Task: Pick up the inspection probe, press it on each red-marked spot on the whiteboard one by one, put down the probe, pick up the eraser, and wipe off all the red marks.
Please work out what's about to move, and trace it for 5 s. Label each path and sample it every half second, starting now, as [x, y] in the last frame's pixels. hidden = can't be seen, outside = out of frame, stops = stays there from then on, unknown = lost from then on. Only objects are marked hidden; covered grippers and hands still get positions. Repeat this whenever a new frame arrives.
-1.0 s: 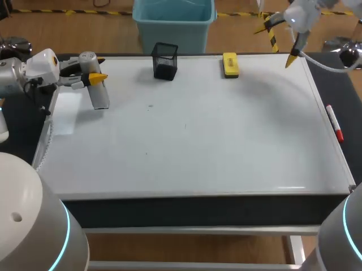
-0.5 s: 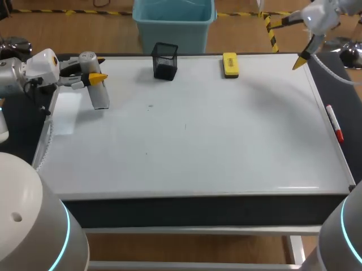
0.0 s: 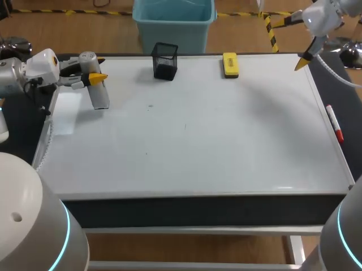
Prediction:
gray cylindrical inspection probe: [94, 81] [105, 72] [128, 45] [147, 24] [157, 19] [161, 24] [163, 30] [164, 37] [165, 45] [166, 48] [165, 50]
robot's left gripper: [101, 67] [111, 58] [138, 28] [156, 7] [166, 5] [168, 9] [171, 14] [172, 24] [175, 31] [175, 35] [174, 37]

